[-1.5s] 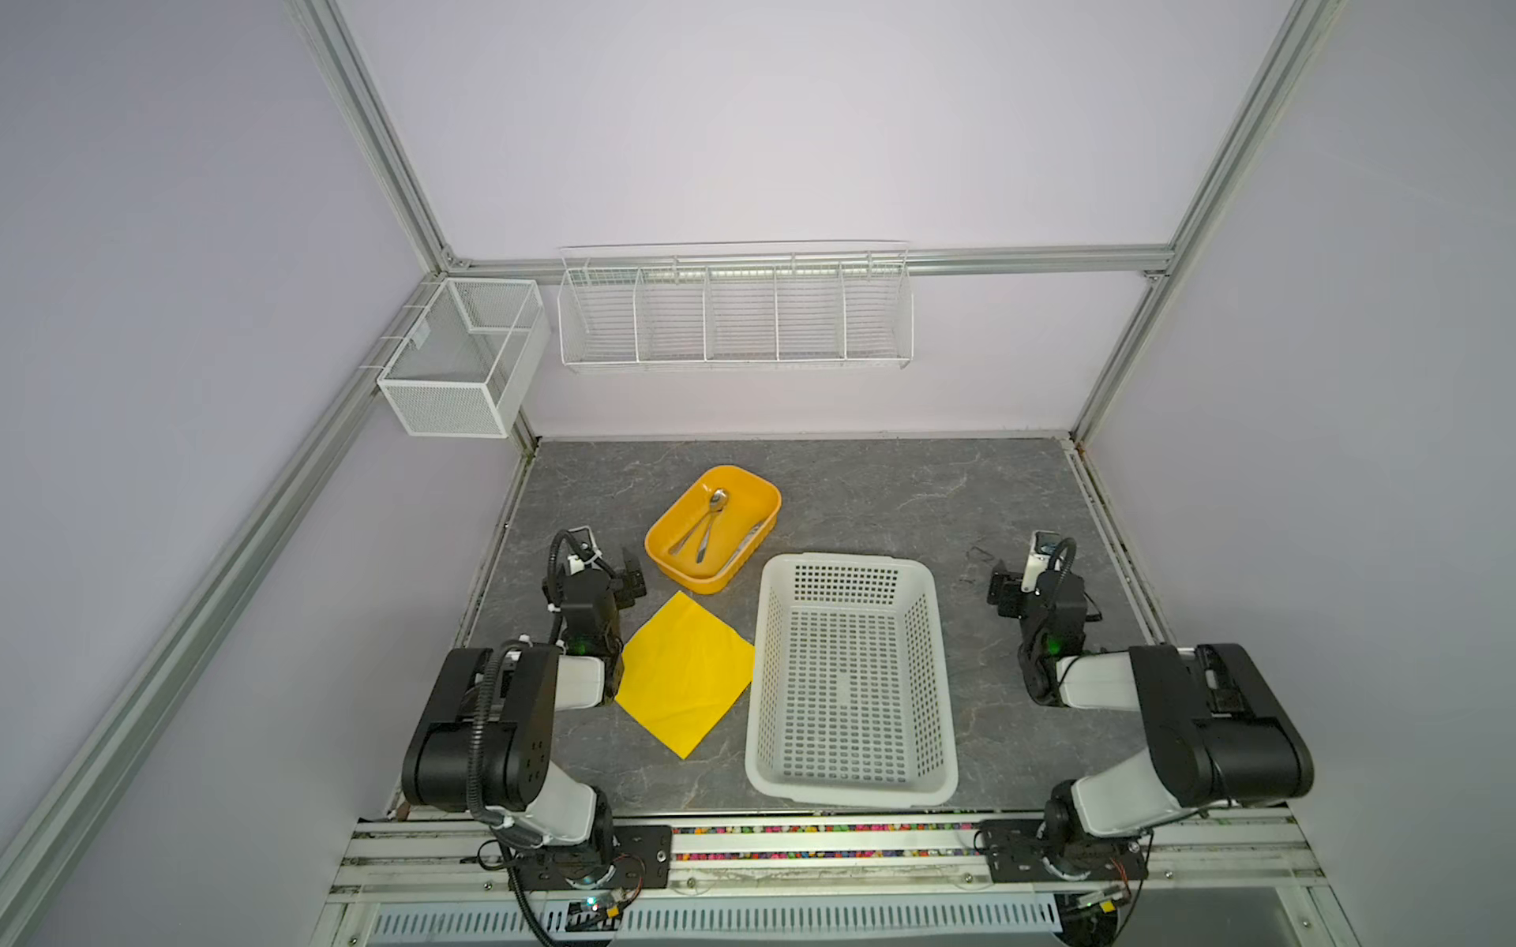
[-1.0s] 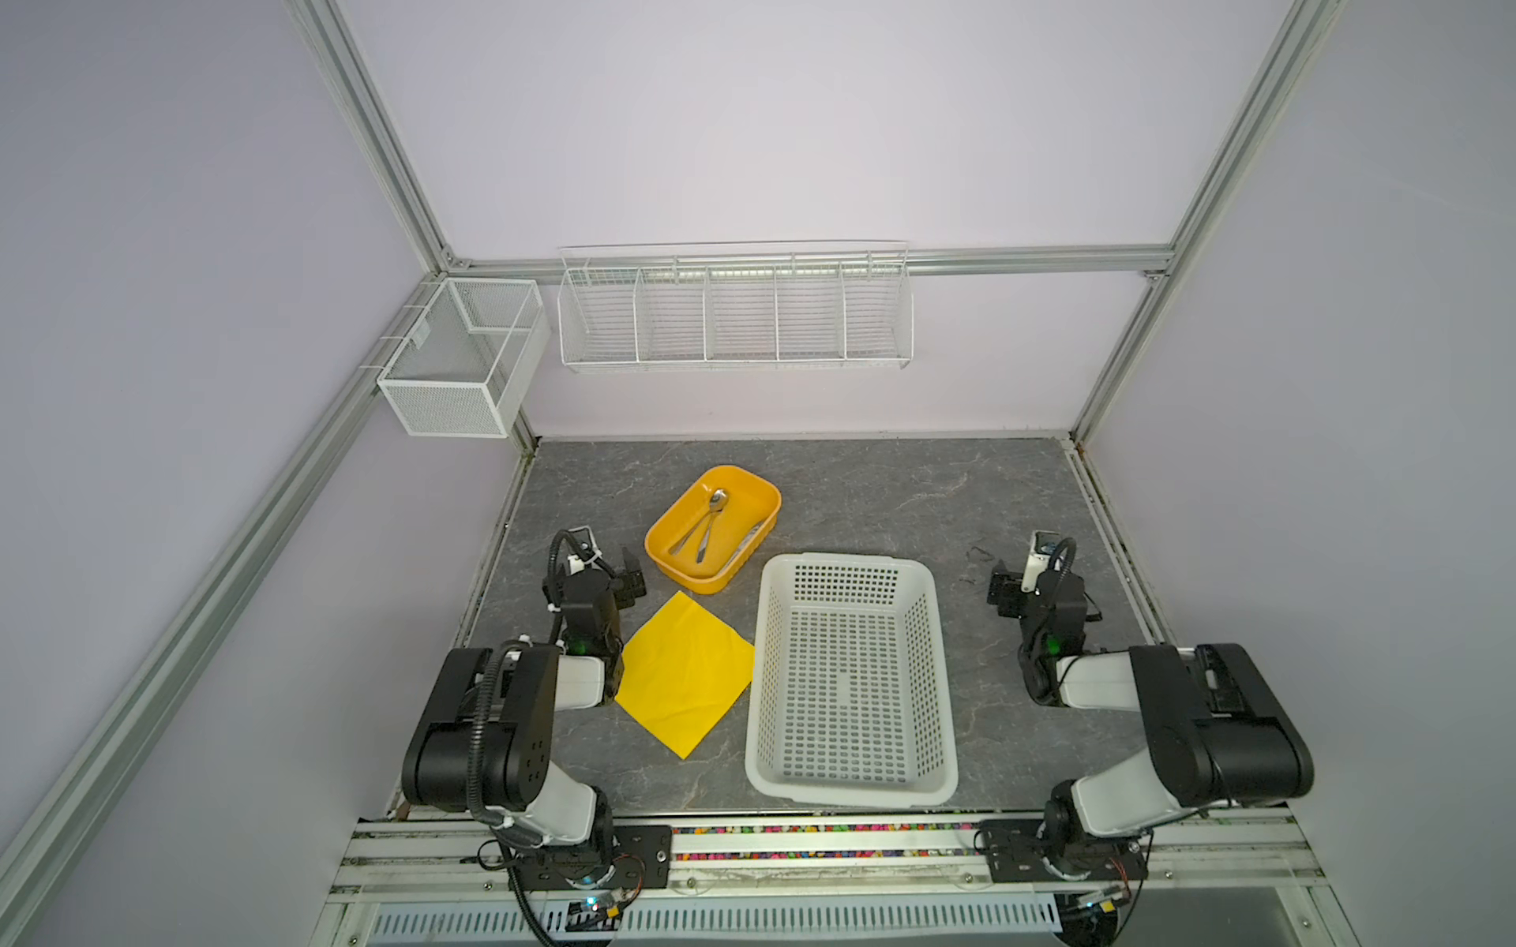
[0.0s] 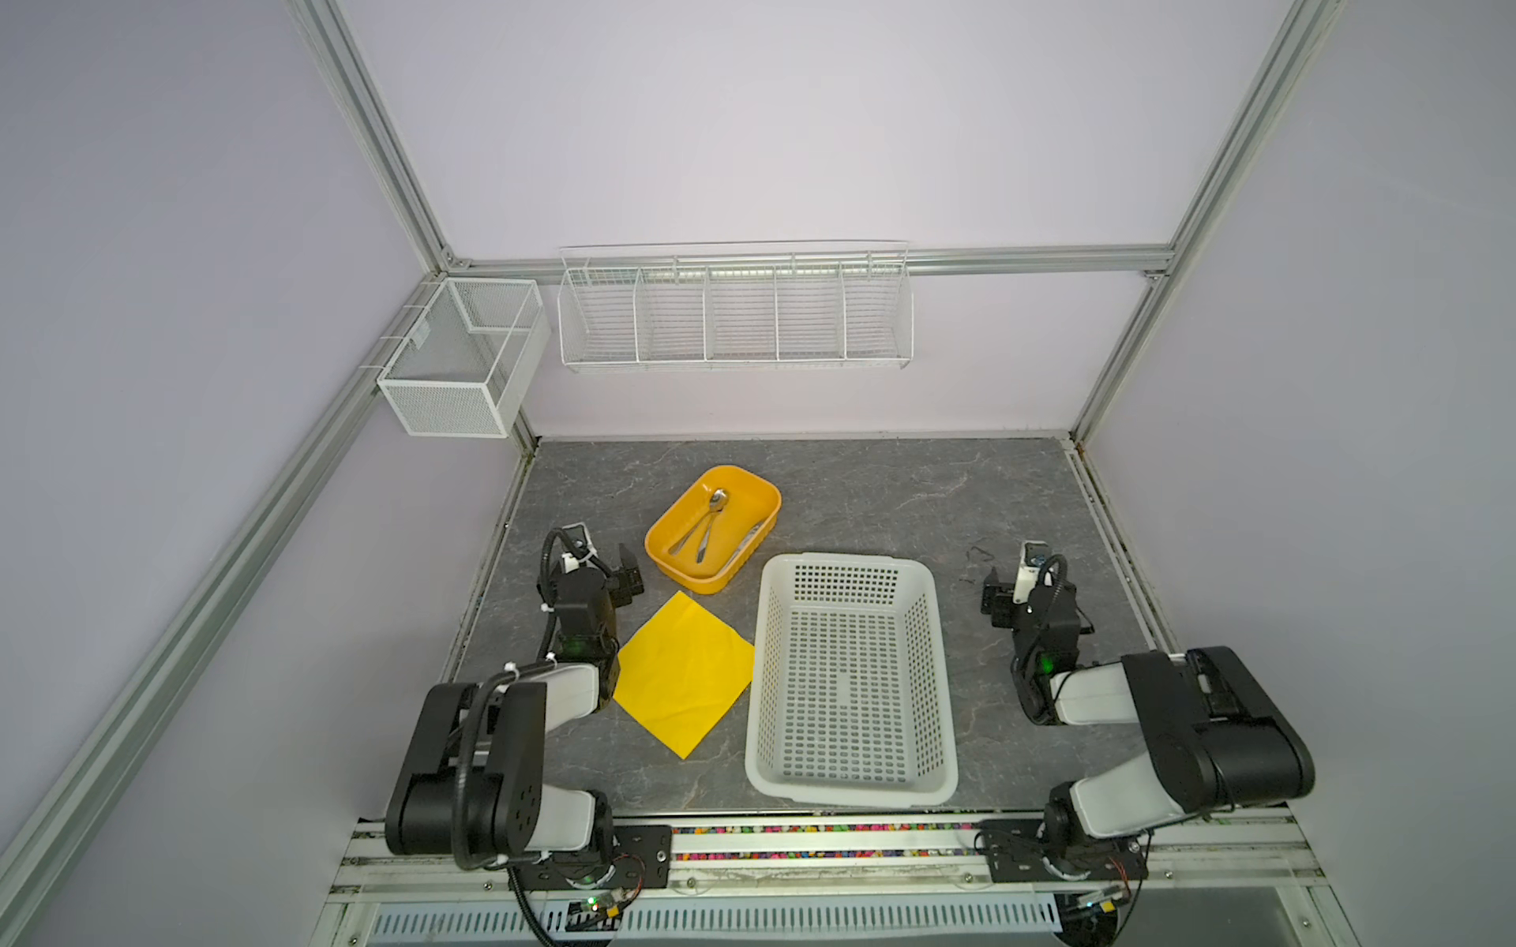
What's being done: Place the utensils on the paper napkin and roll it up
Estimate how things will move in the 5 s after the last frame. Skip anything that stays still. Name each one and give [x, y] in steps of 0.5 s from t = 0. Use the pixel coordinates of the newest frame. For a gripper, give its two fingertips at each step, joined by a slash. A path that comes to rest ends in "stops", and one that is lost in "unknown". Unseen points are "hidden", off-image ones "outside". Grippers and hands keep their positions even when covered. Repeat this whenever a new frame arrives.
white perforated basket: [850, 675] [850, 675] [850, 675] [861, 658] [913, 567] [917, 561] [917, 561] [929, 556] [964, 526] [1011, 500] [1014, 500]
left gripper: [597, 552]/[625, 547] [611, 560]/[635, 566] [625, 567]/[645, 584] [636, 577]/[658, 600] [644, 589]/[663, 612] [642, 592]/[661, 615] [644, 594]/[663, 618] [647, 597]/[663, 618] [651, 599]/[666, 623] [663, 601]/[678, 625] [708, 606]/[720, 627]
right gripper: [988, 575]/[1011, 575] [951, 581]/[971, 585] [915, 587]/[930, 595] [906, 562]/[919, 571] [947, 490]/[954, 500] [879, 505]/[899, 530] [810, 606]/[827, 630] [838, 613]/[853, 634] [888, 561]/[895, 582] [929, 518]/[931, 540] [919, 500]/[926, 533]

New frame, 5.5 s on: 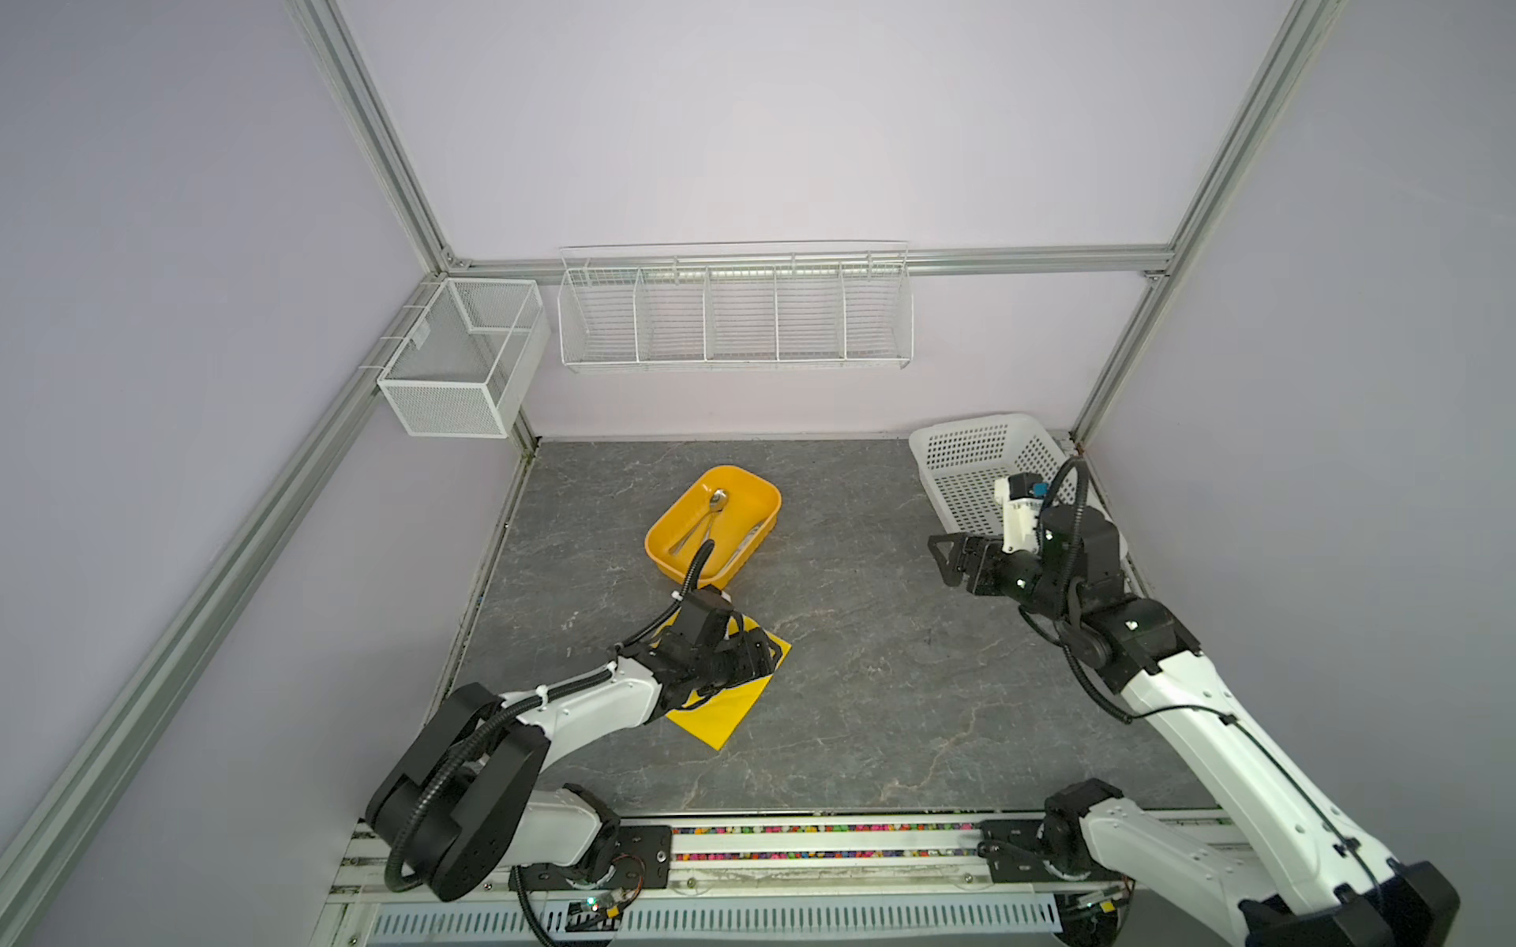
yellow paper napkin: [715, 672] [789, 661] [789, 661] [798, 652] [827, 638] [862, 635] [869, 634] [869, 634] [869, 634] [855, 634] [848, 634]
orange-yellow plastic tub: [713, 528] [713, 528] [713, 528] [713, 528] [714, 529] [715, 530] [710, 560] [704, 597] stops
metal fork: [708, 528] [708, 528] [708, 528] [708, 528] [708, 528] [708, 528] hidden hidden hidden [692, 604] hidden
metal knife: [741, 547] [741, 547] [741, 547] [741, 547] [741, 547] [741, 547] hidden hidden [734, 604] stops
metal spoon: [699, 521] [699, 521] [699, 521] [699, 521] [699, 521] hidden hidden hidden hidden [682, 601] hidden
left gripper: [767, 637]/[777, 658] [834, 627]/[835, 655] [755, 623]/[756, 657] [694, 611]/[703, 647] [712, 585]/[718, 620] [741, 520]/[744, 549] [764, 545]/[766, 574] [787, 592]/[789, 623] [770, 578]/[775, 611] [720, 592]/[723, 630] [723, 590]/[725, 623]
right gripper: [931, 545]/[950, 582] [913, 576]/[927, 606] [831, 593]/[849, 612] [779, 614]/[796, 626] [800, 601]/[812, 614] [832, 584]/[842, 600] [844, 592]/[855, 608] [850, 606]/[865, 623] [841, 623]/[857, 632] [822, 616]/[838, 625] [812, 616]/[831, 625]

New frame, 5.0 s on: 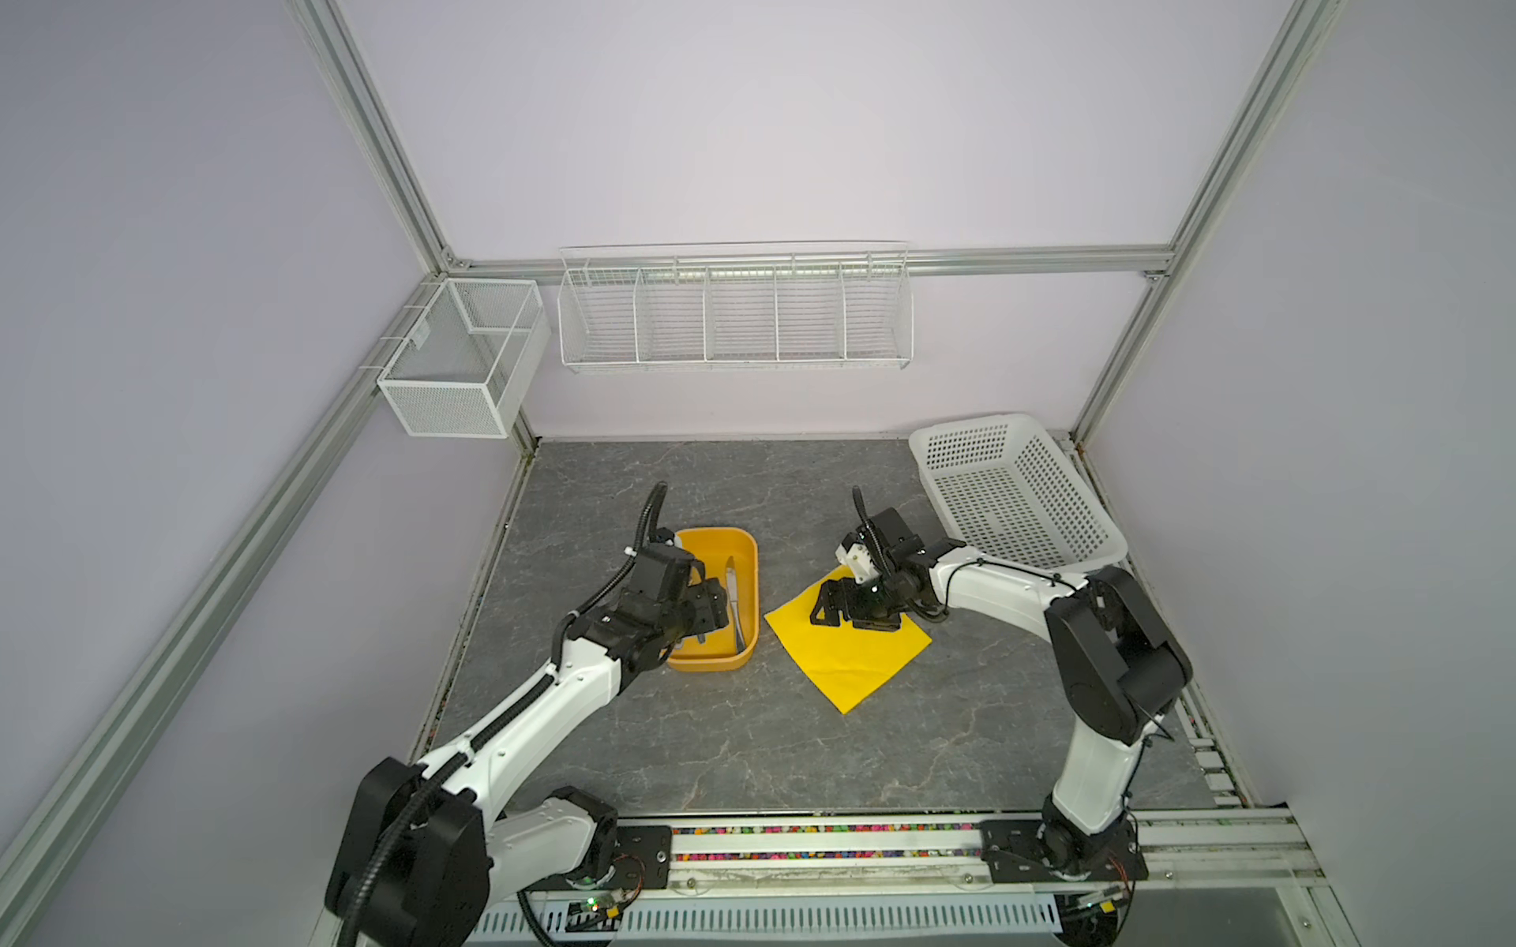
metal fork: hidden [692, 604] [692, 604] [692, 604] [699, 604] [707, 604] [718, 598] [730, 591] [769, 592] [846, 623] [862, 613]
left gripper: [723, 590]/[725, 623] [689, 611]/[718, 604] [680, 606]/[713, 604] [678, 604]/[708, 601] [688, 602]/[710, 600] [699, 599]/[713, 599] [711, 593]/[722, 593] [722, 586]/[734, 586] [762, 582]/[774, 582] [839, 613]/[850, 613] [855, 606]/[867, 606]
right gripper: [812, 616]/[831, 625] [824, 563]/[848, 592] [836, 571]/[857, 599] [834, 575]/[855, 604] [827, 577]/[847, 605] [821, 580]/[838, 606] [849, 573]/[862, 602] [887, 565]/[895, 598] [922, 559]/[927, 594] [924, 579]/[929, 612] [929, 585]/[933, 618]

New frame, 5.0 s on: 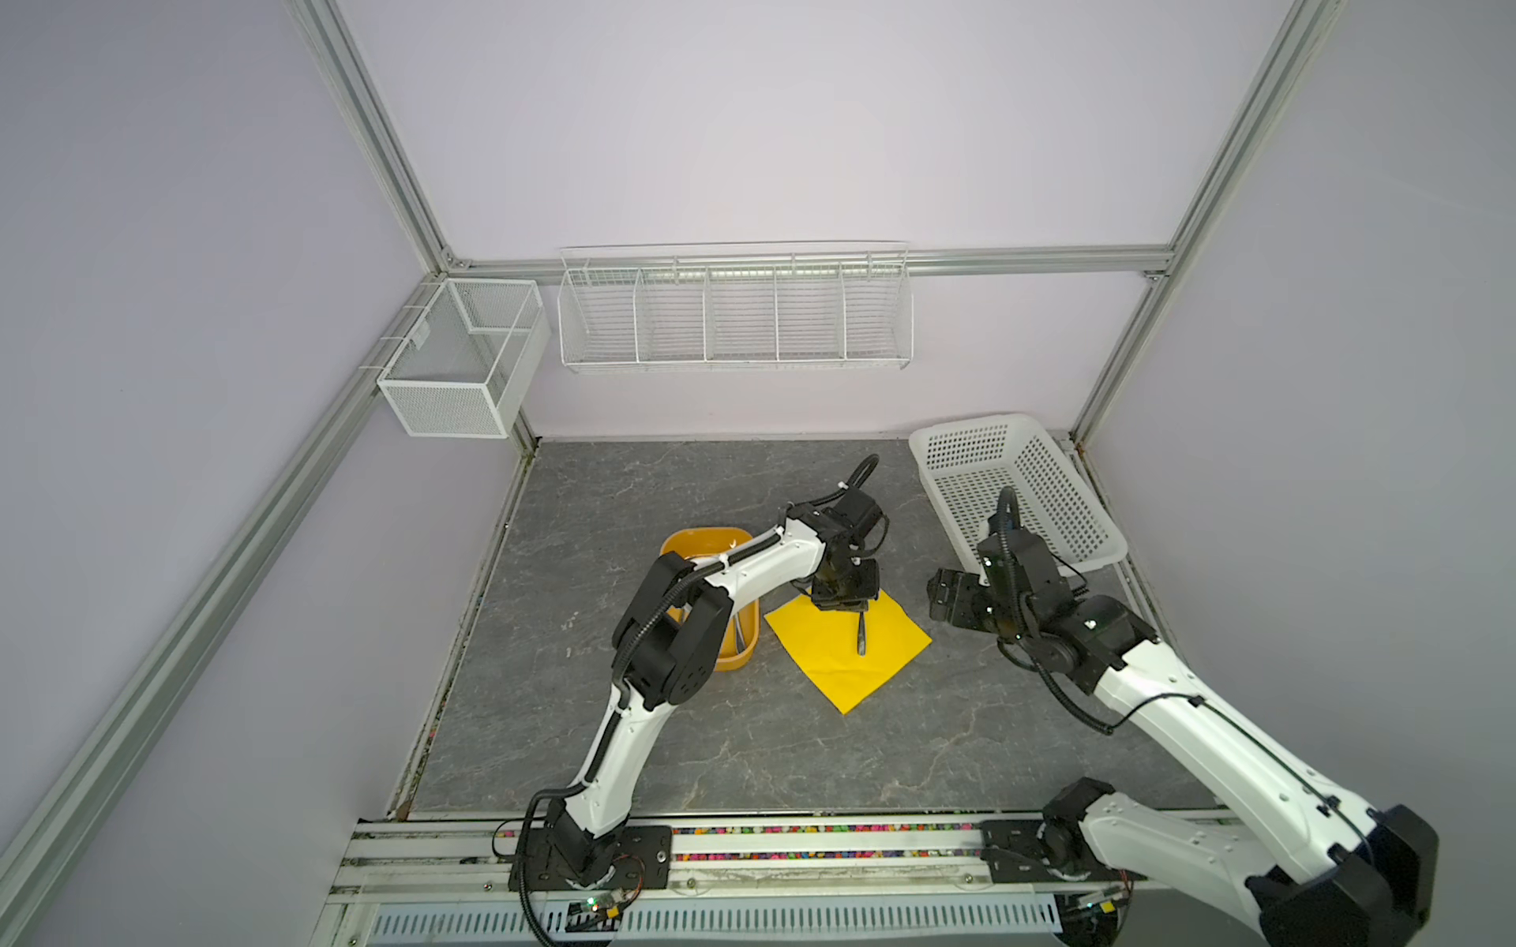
left gripper: [855, 606]/[867, 606] [854, 608]/[866, 608] [854, 611]/[865, 611] [853, 613]/[865, 613] [849, 613]/[868, 611] [823, 581]/[849, 577] [782, 582]/[809, 577] [739, 593]/[766, 588] [706, 602]/[733, 597] [716, 605]/[740, 601] [722, 606]/[743, 601]
right gripper: [929, 585]/[933, 618] [926, 586]/[930, 619] [922, 588]/[927, 621] [919, 590]/[924, 623] [919, 590]/[924, 623] [908, 576]/[918, 613] [886, 574]/[898, 611] [862, 576]/[874, 611] [848, 575]/[859, 608] [870, 561]/[878, 597] [870, 561]/[877, 594]

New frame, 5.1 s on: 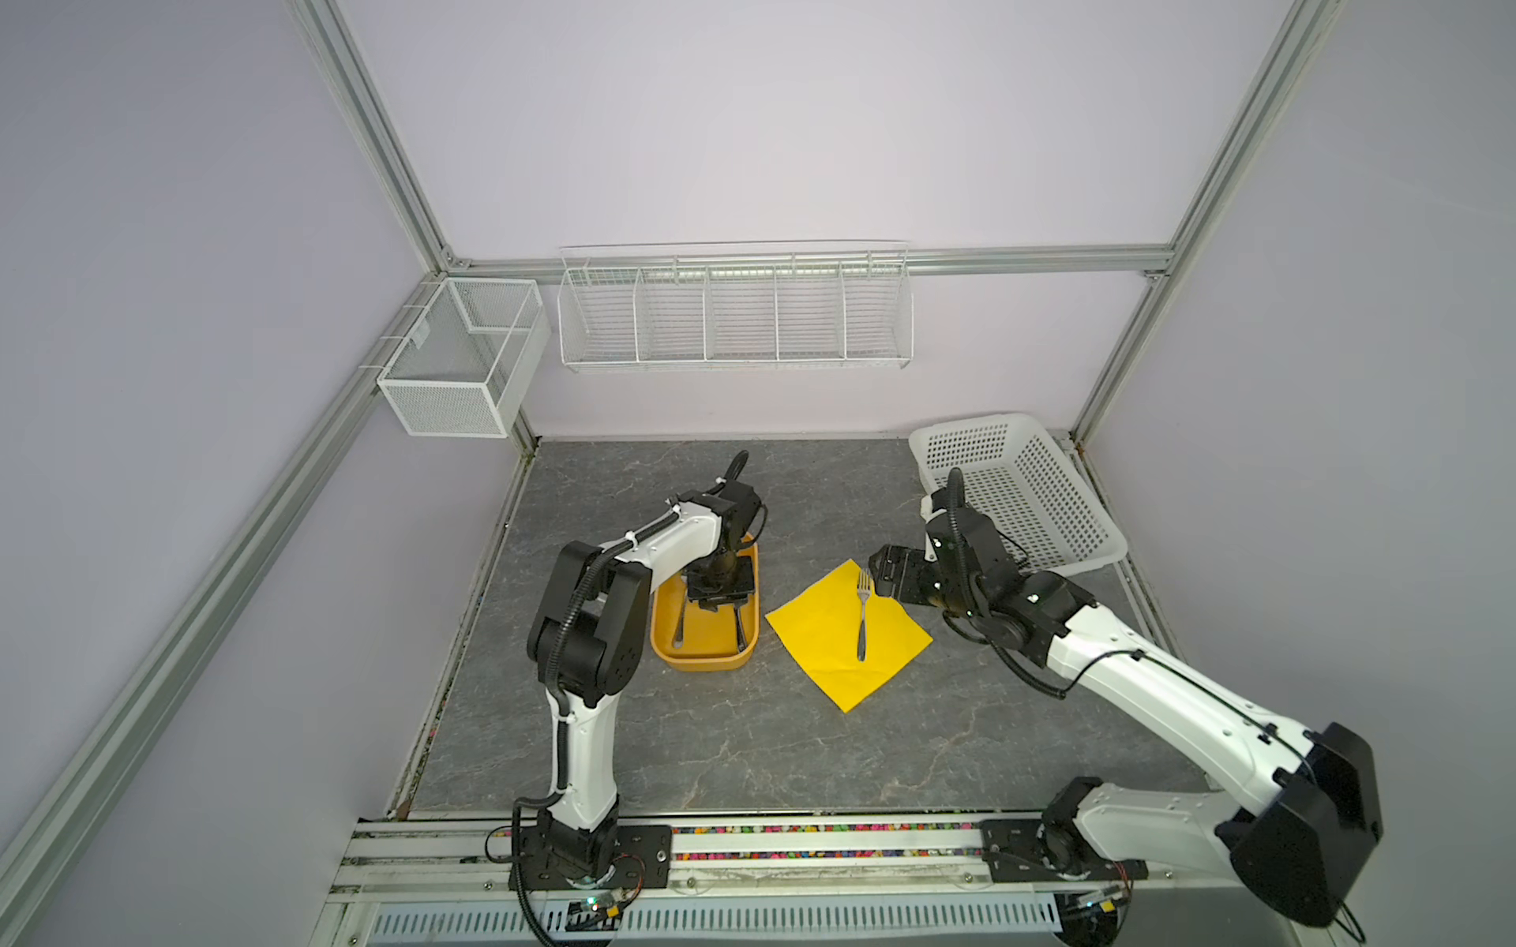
metal knife: [734, 604] [726, 604] [712, 609] [708, 611] [708, 611] [706, 611] [706, 611] [705, 609] [705, 599] [727, 582] [796, 580]
left gripper: [723, 606]/[744, 601] [721, 610]/[736, 607] [705, 609]/[717, 608] [701, 608]/[713, 608] [700, 607]/[713, 607] [699, 608]/[713, 608] [699, 608]/[713, 608] [698, 607]/[713, 607] [698, 595]/[713, 595] [720, 577]/[734, 577] [789, 576]/[803, 576]
right gripper: [869, 561]/[876, 594] [869, 565]/[876, 596] [875, 570]/[880, 600] [874, 567]/[877, 597] [874, 568]/[879, 599] [874, 568]/[879, 599] [874, 568]/[879, 599] [878, 569]/[883, 600] [884, 572]/[888, 606] [887, 571]/[891, 606] [902, 573]/[907, 608]

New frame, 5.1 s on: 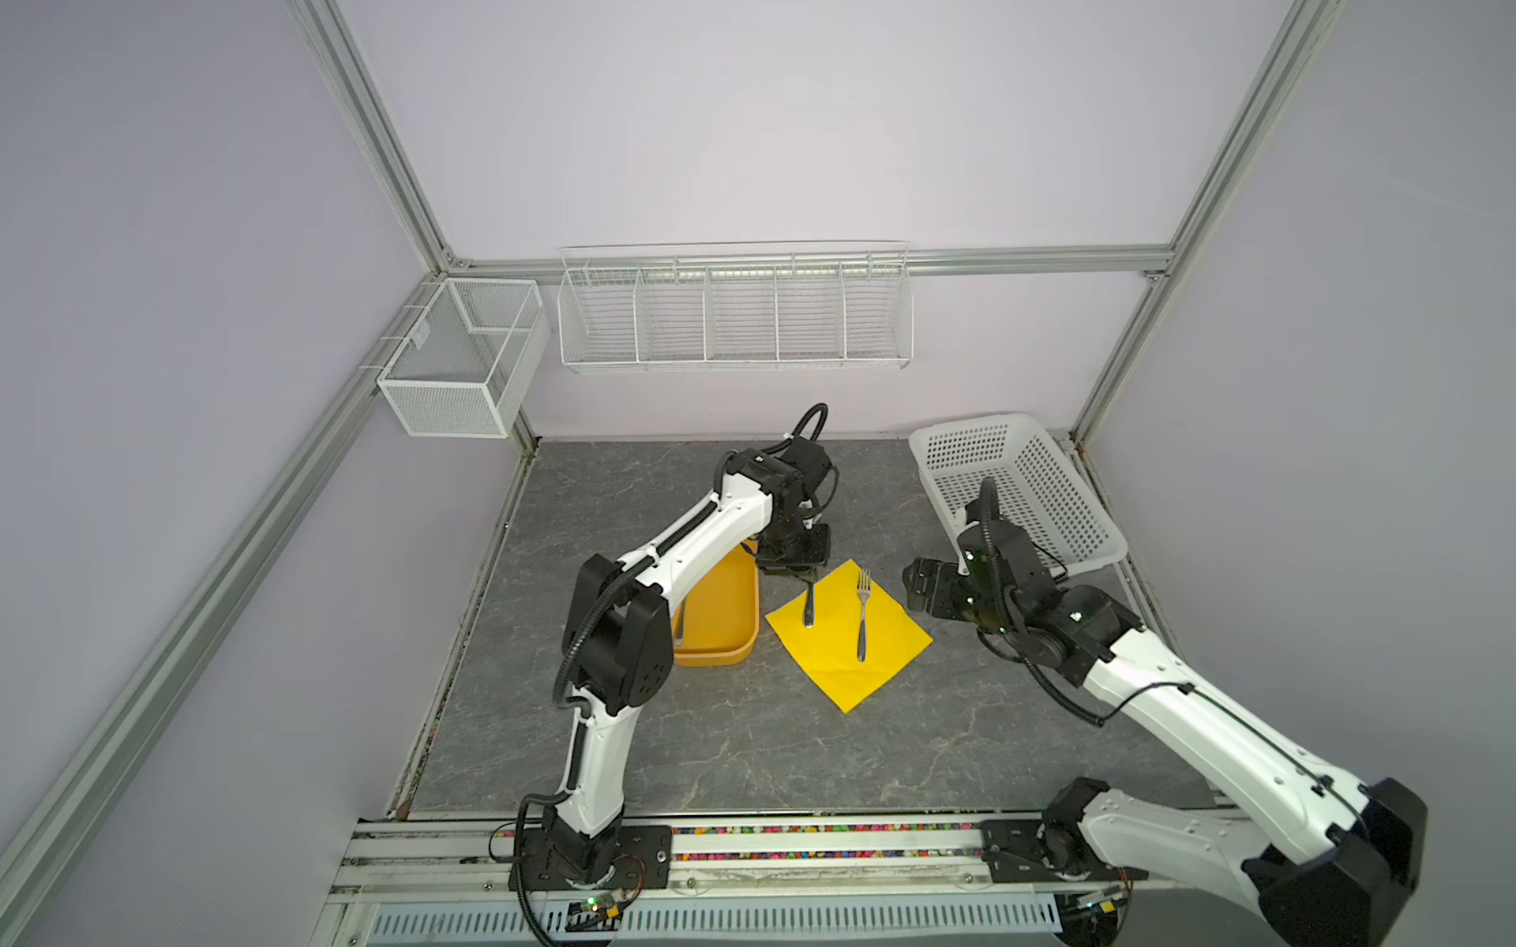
metal knife: [810, 580] [835, 609] [843, 616] stops
left gripper: [803, 575]/[817, 575] [828, 605]/[842, 605] [837, 613]/[848, 613] [839, 616]/[851, 616] [842, 619]/[855, 617] [841, 616]/[857, 613] [805, 595]/[828, 590] [699, 585]/[727, 580] [676, 595]/[702, 592] stops
right gripper: [905, 573]/[910, 608] [929, 578]/[931, 613] [929, 578]/[931, 613] [928, 578]/[931, 613] [927, 581]/[929, 615] [926, 582]/[929, 616] [908, 575]/[916, 611] [833, 570]/[857, 606] [785, 574]/[811, 606] stops

